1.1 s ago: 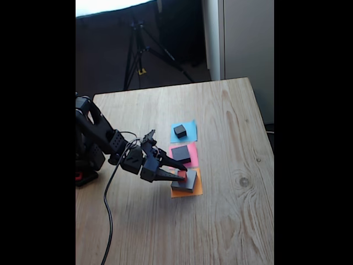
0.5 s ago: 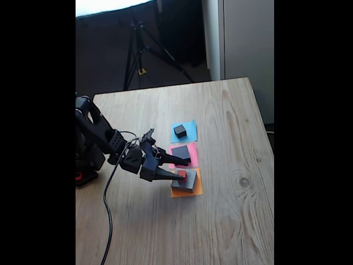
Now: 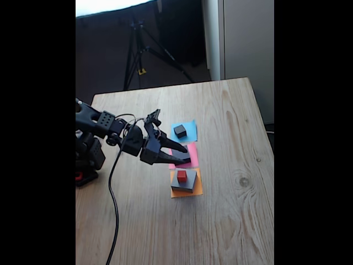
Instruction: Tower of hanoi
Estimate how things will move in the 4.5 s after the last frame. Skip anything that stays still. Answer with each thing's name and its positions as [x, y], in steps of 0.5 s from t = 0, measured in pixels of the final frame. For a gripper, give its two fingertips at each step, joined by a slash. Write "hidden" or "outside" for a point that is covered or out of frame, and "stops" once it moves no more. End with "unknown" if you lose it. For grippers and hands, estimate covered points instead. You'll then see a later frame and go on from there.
black robot gripper: [185, 162]/[188, 151] [168, 121]/[168, 116] [132, 100]/[132, 98] [130, 96]/[129, 95] [145, 109]/[142, 104] [159, 118]/[149, 107] [166, 128]/[155, 113] [172, 133]/[160, 116] [175, 134]/[162, 118] [179, 134]/[166, 119]

